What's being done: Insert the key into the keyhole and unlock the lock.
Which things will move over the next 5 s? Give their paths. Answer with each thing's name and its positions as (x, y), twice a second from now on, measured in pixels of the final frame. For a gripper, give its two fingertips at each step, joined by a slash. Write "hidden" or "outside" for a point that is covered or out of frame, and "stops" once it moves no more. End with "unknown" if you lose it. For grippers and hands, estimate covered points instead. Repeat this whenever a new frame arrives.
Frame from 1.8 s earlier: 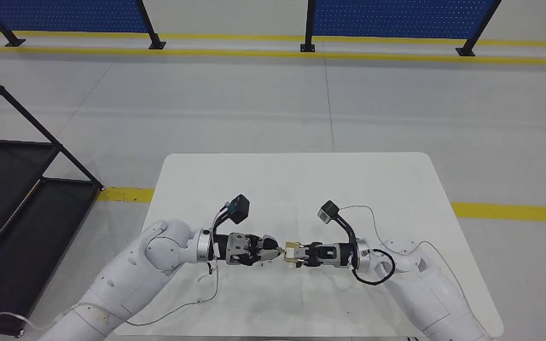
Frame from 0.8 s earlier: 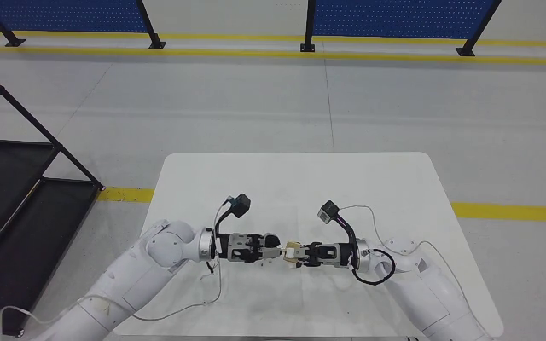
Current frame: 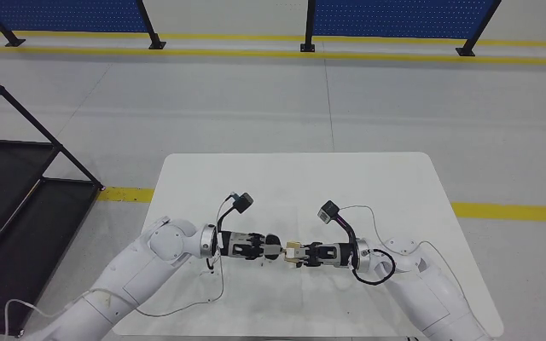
brass padlock: (299, 254) (299, 254) (299, 254) (299, 254) (299, 254) (300, 254) (300, 254) (300, 254) (300, 254) (300, 254) (325, 234)
small silver key: (286, 251) (286, 251) (286, 251) (286, 251) (286, 251) (286, 251) (286, 251) (286, 251) (286, 251) (286, 251) (313, 229)
robot's left gripper: (283, 249)/(283, 250) (283, 251)/(283, 251) (282, 251)/(282, 251) (283, 250)/(283, 251) (283, 250)/(283, 251) (284, 250)/(284, 250) (284, 250)/(284, 250) (285, 251)/(285, 252) (278, 232)/(283, 265) (245, 209)/(259, 267) (246, 209)/(259, 267)
robot's right gripper: (285, 254)/(285, 254) (285, 254)/(285, 254) (285, 254)/(285, 254) (285, 254)/(285, 254) (285, 254)/(285, 254) (285, 254)/(285, 254) (285, 254)/(285, 254) (285, 254)/(285, 254) (285, 254)/(285, 254) (285, 254)/(285, 254) (310, 231)/(311, 232)

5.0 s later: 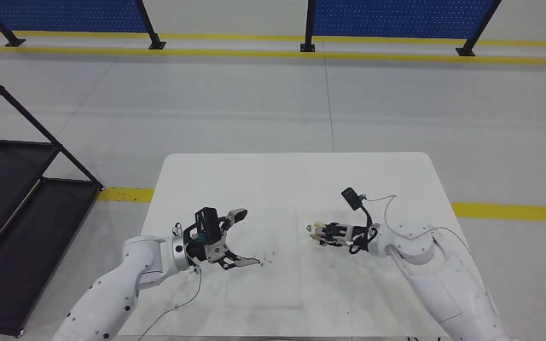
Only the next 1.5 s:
small silver key: (313, 229) (321, 236) (324, 237) (328, 238)
robot's right gripper: (310, 231)/(311, 232) (318, 238)/(319, 239) (323, 238)/(324, 239) (317, 207)/(350, 222)

